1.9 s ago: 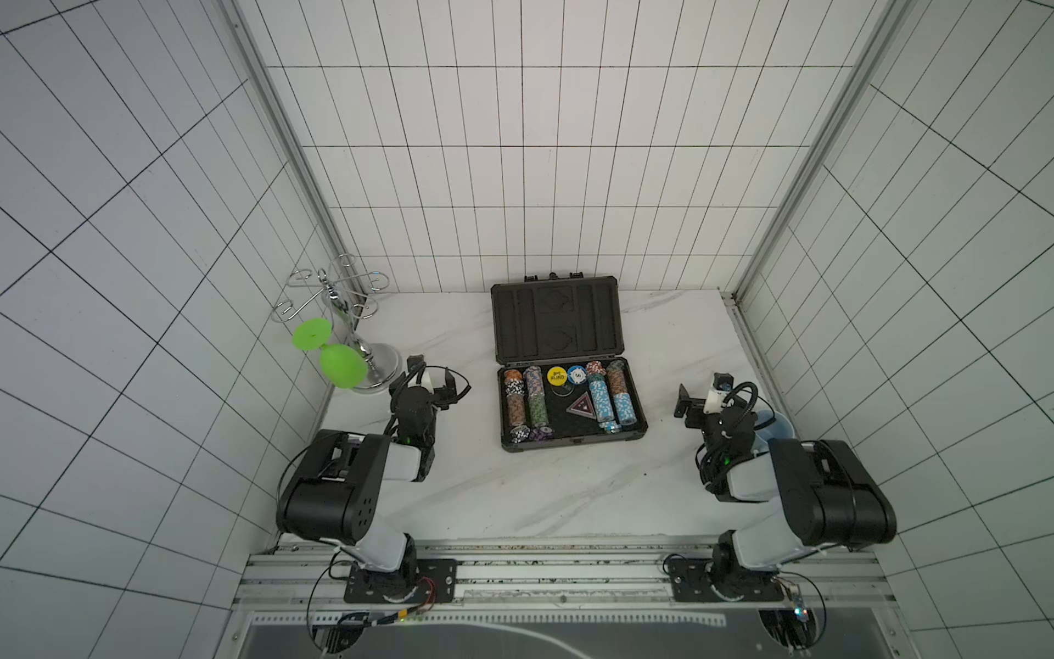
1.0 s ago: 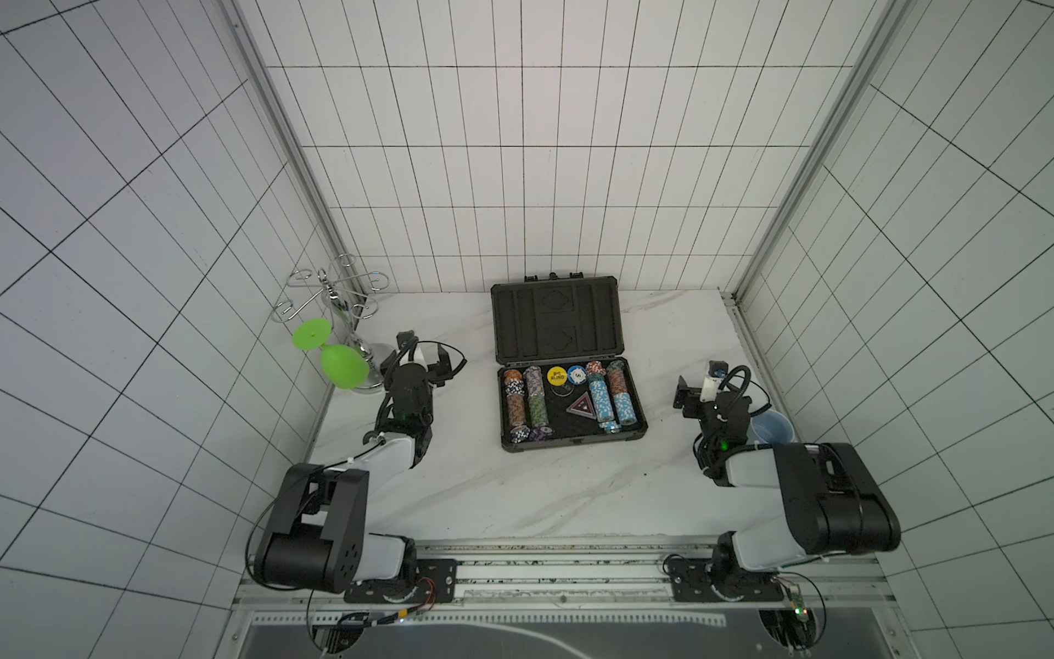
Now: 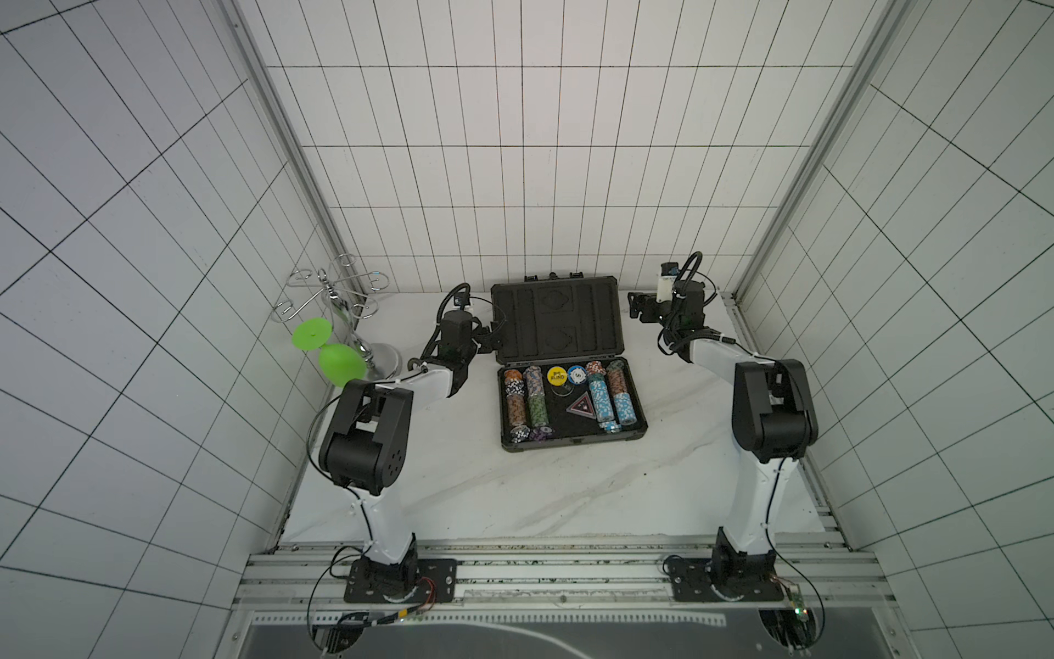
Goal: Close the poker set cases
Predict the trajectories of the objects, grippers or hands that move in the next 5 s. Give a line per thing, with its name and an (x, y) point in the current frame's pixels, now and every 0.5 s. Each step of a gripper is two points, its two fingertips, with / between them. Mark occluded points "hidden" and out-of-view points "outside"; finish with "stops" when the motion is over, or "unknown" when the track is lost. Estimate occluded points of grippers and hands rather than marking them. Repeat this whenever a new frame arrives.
black poker set case: (565, 362) (565, 362) (565, 362) (565, 363) (566, 364) (570, 373) (573, 386) stops
robot's left gripper: (464, 325)/(499, 323) (469, 328)/(502, 326) (469, 328)/(503, 327) (463, 326)/(498, 324) (457, 317)/(493, 316) (449, 305)/(487, 303) (467, 344)/(503, 341) (467, 383)/(503, 378) (463, 406)/(499, 401) (454, 423)/(490, 416) (455, 415)/(491, 409)
robot's right gripper: (634, 292)/(663, 291) (614, 288)/(639, 285) (608, 284)/(626, 283) (612, 280)/(618, 279) (623, 286)/(629, 284) (634, 319)/(639, 318) (640, 347)/(644, 346) (633, 374)/(634, 374) (633, 396)/(634, 396) (630, 412)/(635, 412) (621, 414)/(636, 414)

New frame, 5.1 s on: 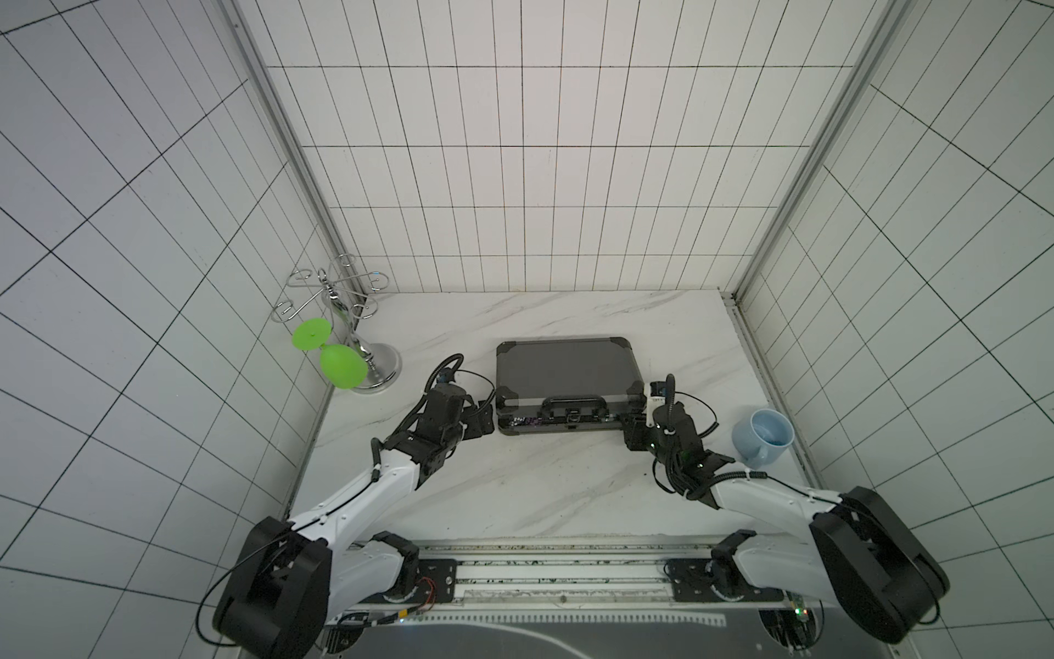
robot's left gripper: (454, 414)/(491, 407) (455, 398)/(492, 392) (477, 373)/(514, 371) (518, 376)/(552, 380) (527, 368)/(560, 371) stops
robot's right gripper: (620, 415)/(635, 416) (610, 432)/(629, 430) (601, 433)/(619, 428) (589, 432)/(606, 425) (585, 422)/(602, 414) (577, 418)/(592, 409) (576, 418)/(591, 409) (576, 419)/(590, 409) (568, 412)/(583, 401) (569, 436)/(581, 424) (575, 416)/(591, 405)

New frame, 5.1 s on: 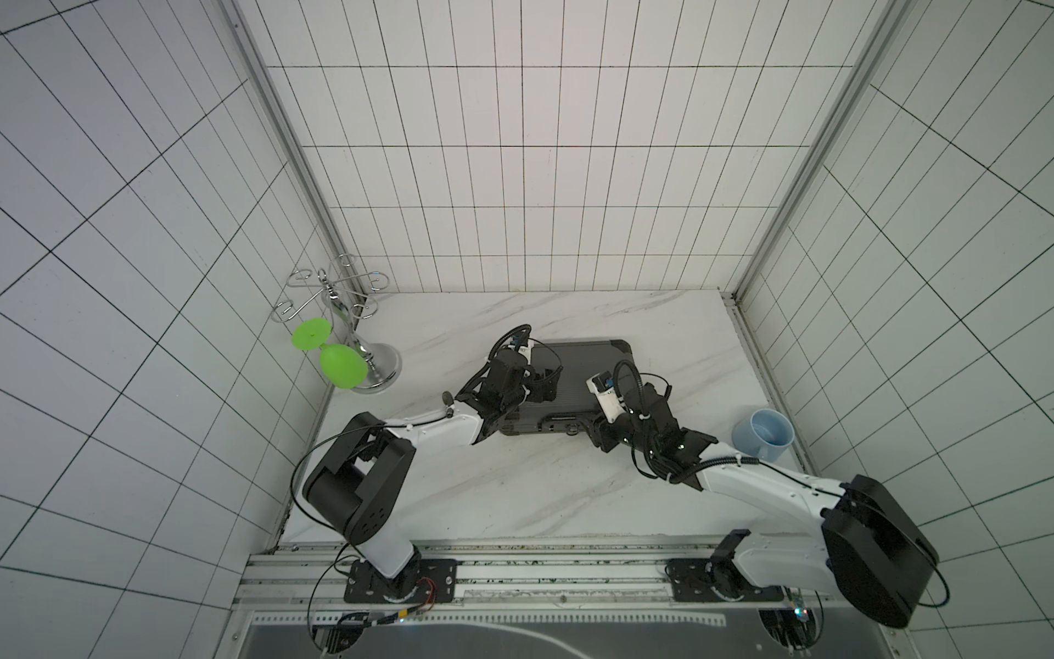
robot's right gripper: (575, 418)/(591, 406) (571, 432)/(582, 423) (578, 436)/(591, 429) (571, 430)/(585, 422) (583, 436)/(599, 425) (587, 418)/(604, 400) (574, 441)/(585, 421) (570, 435)/(579, 418) stops

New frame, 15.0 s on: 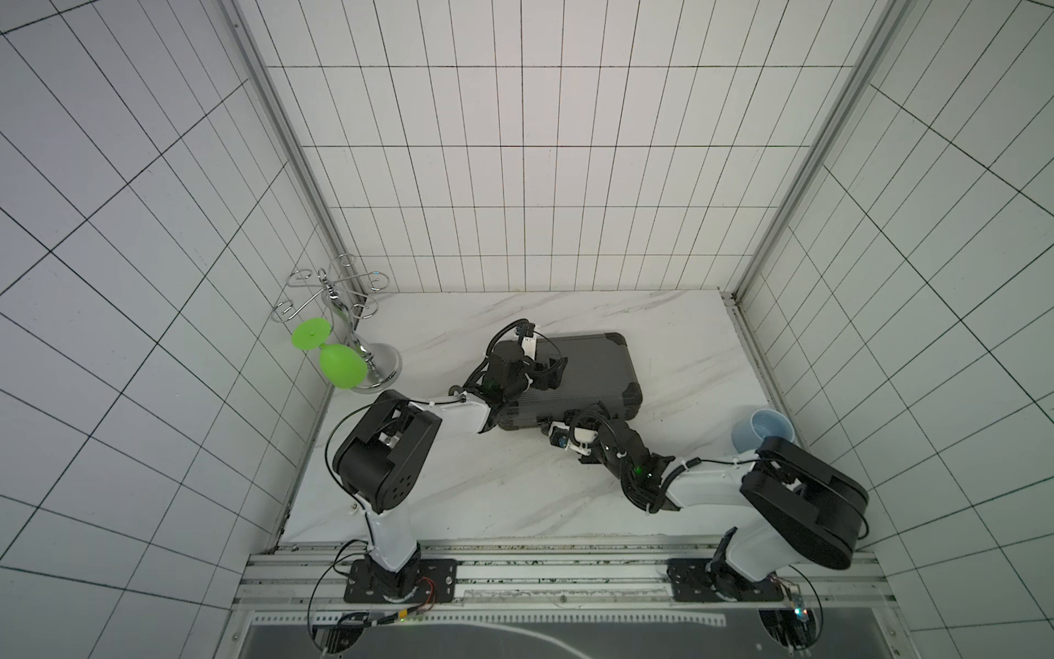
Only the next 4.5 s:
robot's right gripper: (571, 421)/(576, 409) (570, 405)/(577, 394) (574, 409)/(582, 396) (571, 416)/(577, 402) (574, 417)/(580, 403) (568, 410)/(573, 397) stops

